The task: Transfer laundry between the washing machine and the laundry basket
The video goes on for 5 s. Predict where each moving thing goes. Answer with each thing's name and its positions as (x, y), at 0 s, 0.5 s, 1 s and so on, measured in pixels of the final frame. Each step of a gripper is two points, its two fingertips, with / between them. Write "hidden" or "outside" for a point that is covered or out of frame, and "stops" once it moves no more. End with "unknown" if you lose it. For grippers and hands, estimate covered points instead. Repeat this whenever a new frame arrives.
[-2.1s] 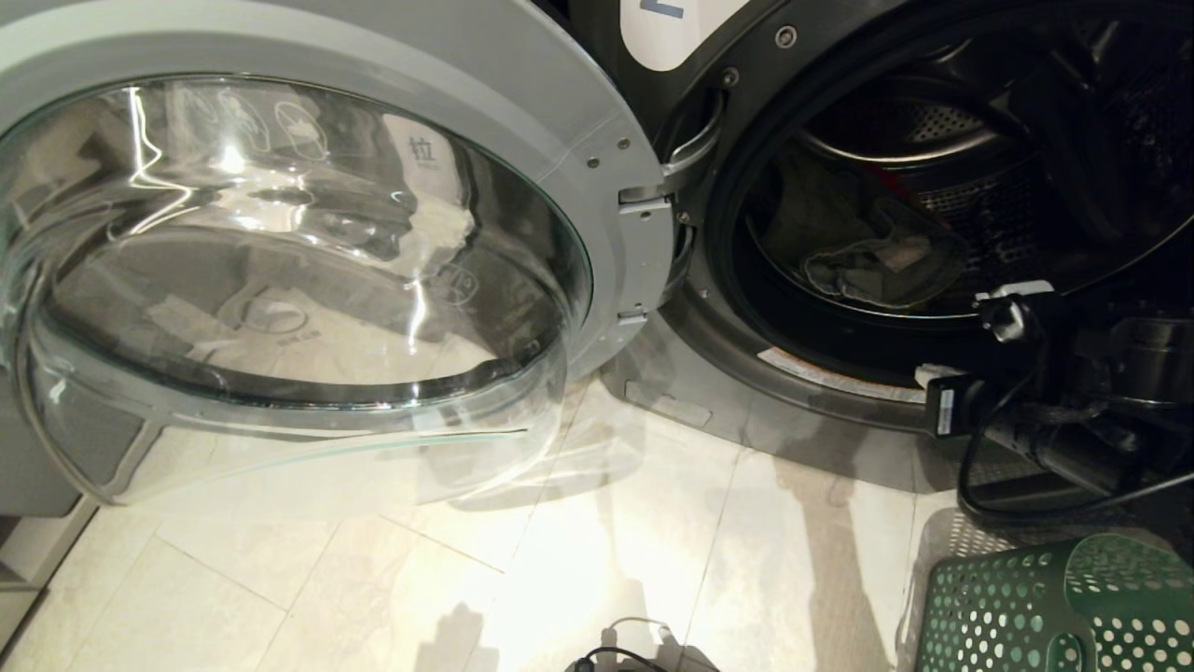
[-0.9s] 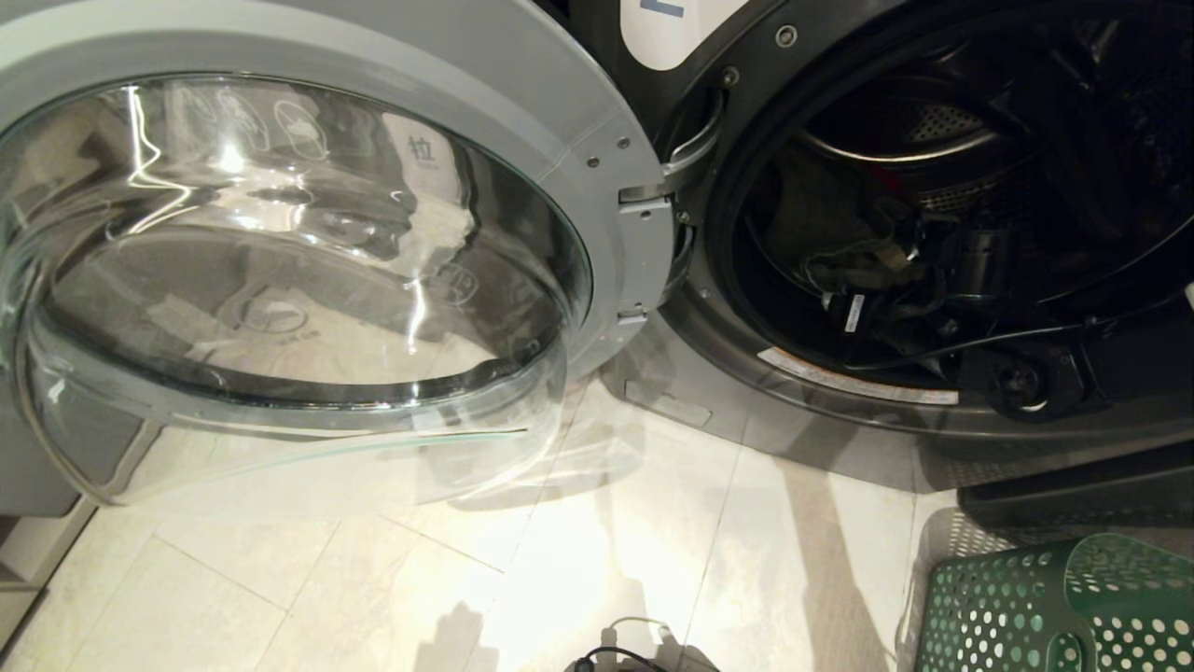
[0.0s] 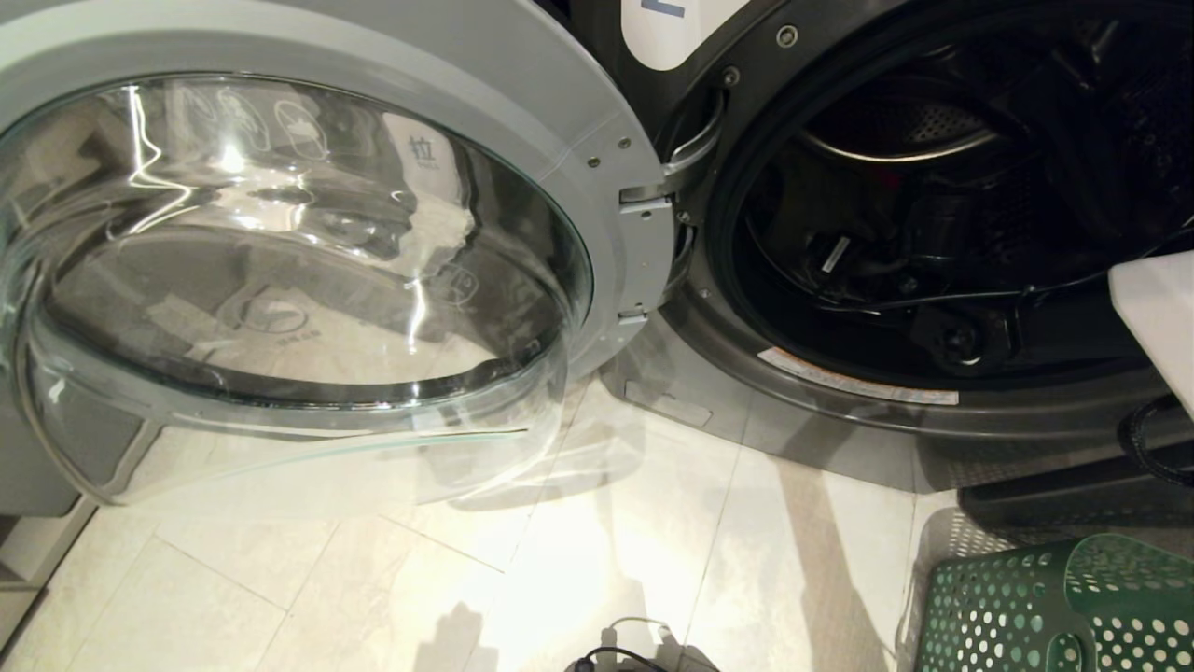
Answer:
grey denim garment: (854, 239) (847, 241) (847, 240) (847, 239) (897, 284) (950, 333) (1026, 436) (1080, 501) (1093, 525) (1098, 459) (1091, 433)
robot's right gripper: (812, 232)/(879, 263) (807, 243)/(863, 271) (829, 260)/(838, 264) (832, 255)/(839, 258) (876, 270)/(885, 274) (1003, 319)/(1015, 321) outside outside outside stops

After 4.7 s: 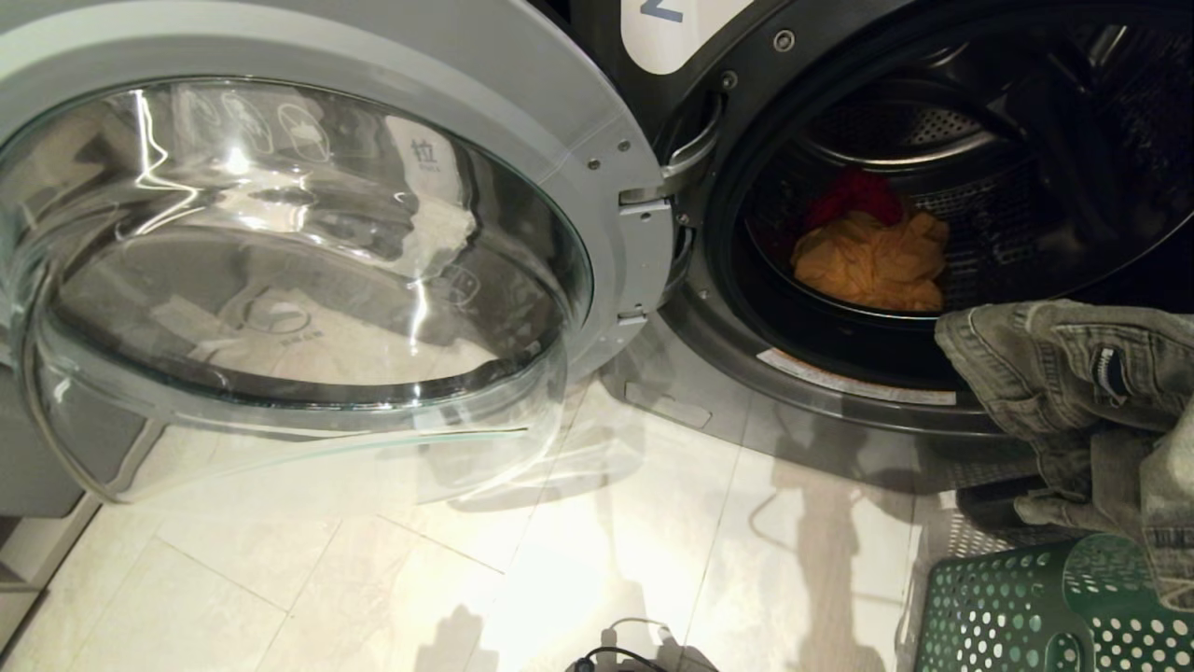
grey denim garment: (1101, 426) (1086, 437) (1083, 452) (1098, 472) (1094, 500) (1086, 531) (1077, 522) (1085, 502) (1032, 509) (913, 525) (858, 532)
orange garment: (873, 259) (873, 259) (819, 250) (684, 227) (625, 223) (586, 225) (567, 226) stops

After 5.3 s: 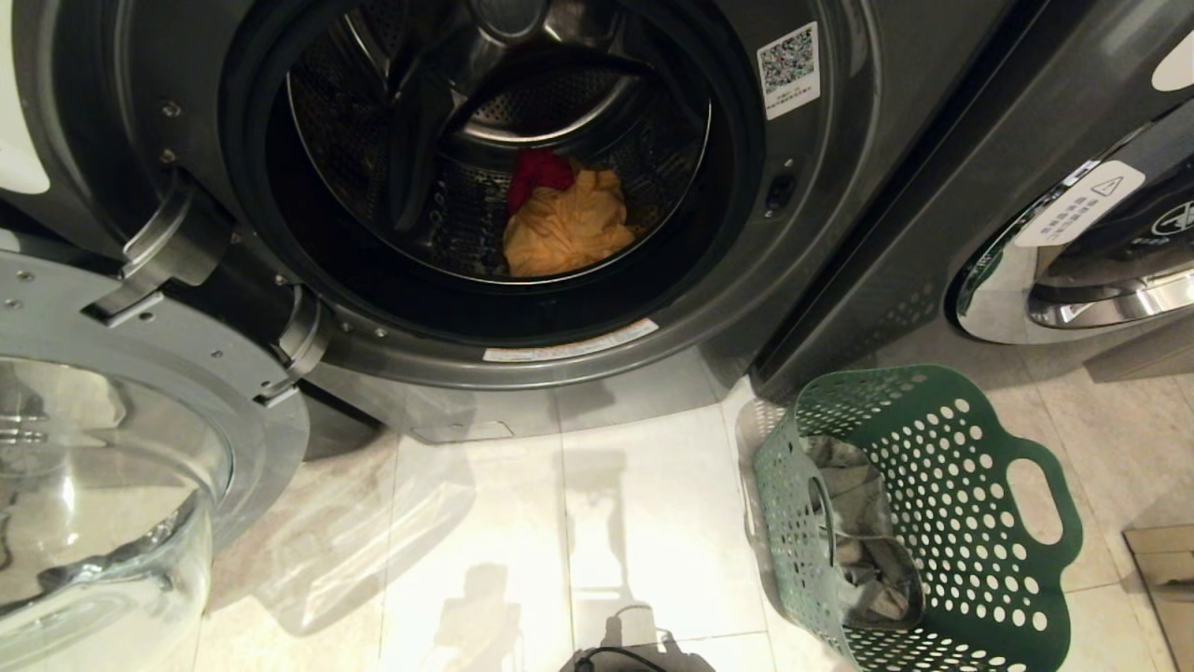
grey denim garment: (858, 532) (858, 532) (912, 568) (942, 588) hidden hidden hidden hidden hidden hidden hidden
orange garment: (567, 226) (567, 226) (648, 225) (741, 234) (841, 254) (872, 254) (877, 247) (892, 228) (918, 195) (927, 185) (927, 185)
robot's right gripper: outside outside outside outside outside outside outside outside outside (1128, 438)/(1133, 437) (1034, 369)/(1039, 368)

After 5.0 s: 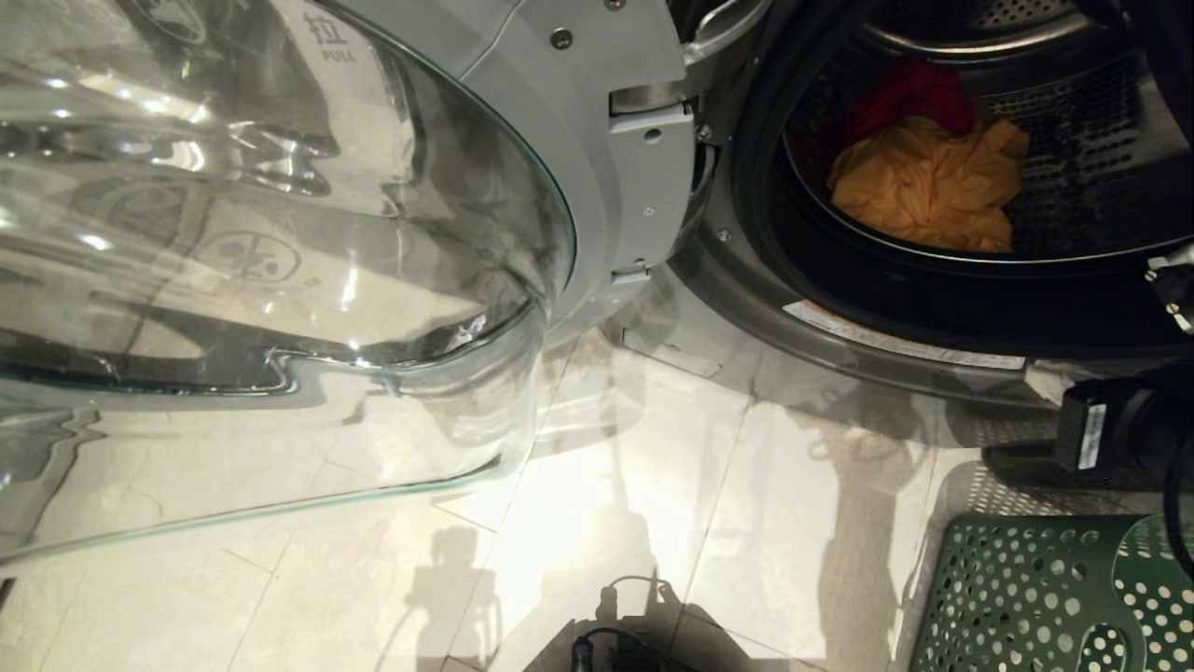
robot's right gripper: (1034, 369)/(1039, 368) (996, 330)/(1000, 329) (987, 287)/(992, 287) (965, 245)/(969, 245) (932, 205)/(936, 205) (906, 187)/(910, 186) (897, 178)/(959, 178) (861, 187)/(936, 198) (869, 192)/(925, 203) (903, 198)/(906, 199) (912, 186)/(915, 186)

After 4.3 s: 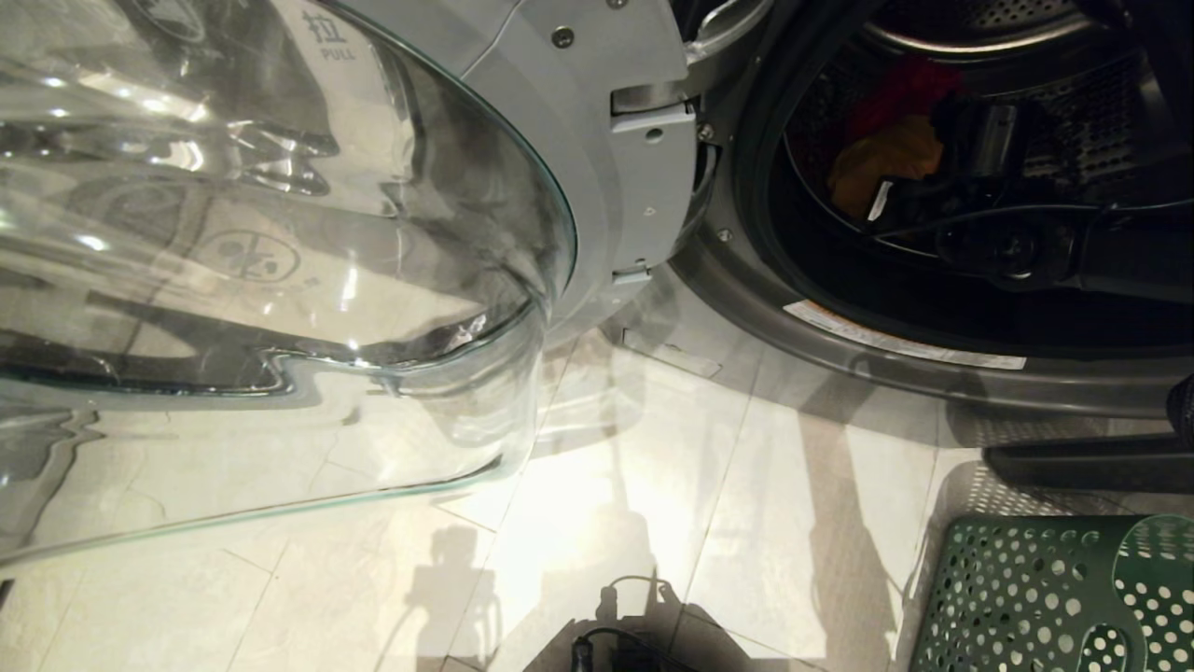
robot's right gripper: (899, 198)/(907, 200) (908, 191)/(912, 192) (924, 170)/(927, 171) (937, 165)/(940, 167) (903, 174)/(944, 198) (900, 179)/(962, 215) (890, 187)/(959, 226) (873, 191)/(943, 230) (858, 194)/(928, 230) (854, 194)/(925, 228) (868, 171)/(944, 204)

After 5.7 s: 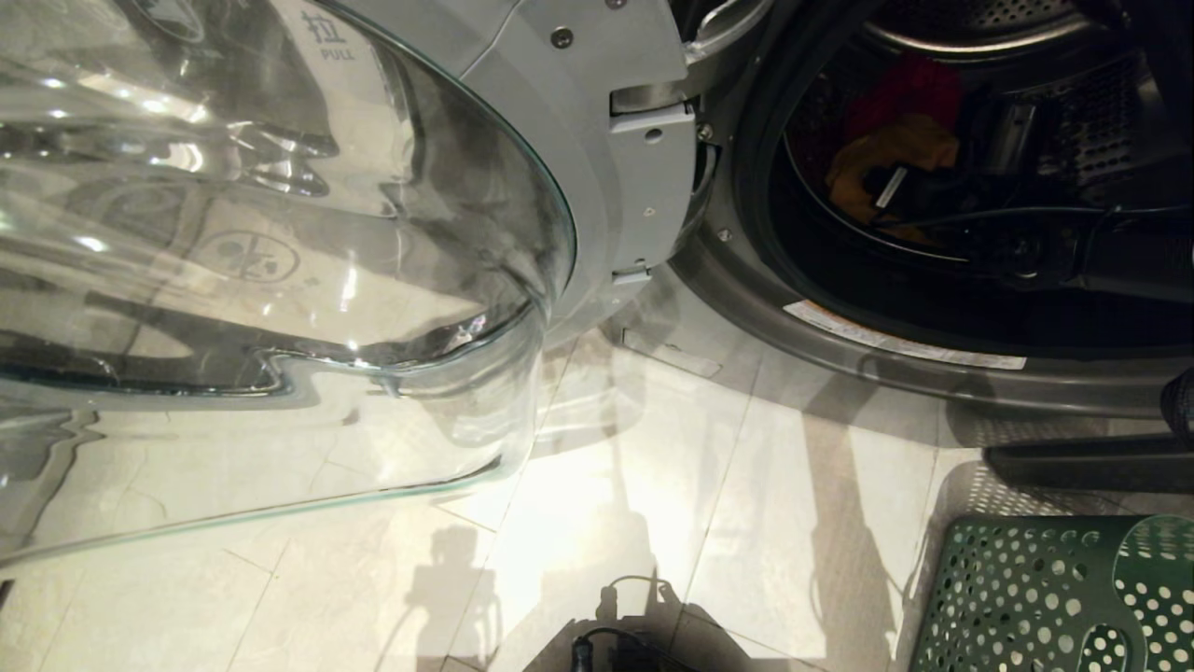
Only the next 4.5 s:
robot's right gripper: (868, 172)/(942, 204) (868, 165)/(944, 193) (862, 175)/(937, 202) (860, 182)/(935, 208) (856, 192)/(931, 216) (868, 197)/(920, 214) (893, 206)/(896, 207) (894, 205)/(897, 207) (897, 203)/(901, 204) (917, 179)/(921, 180)

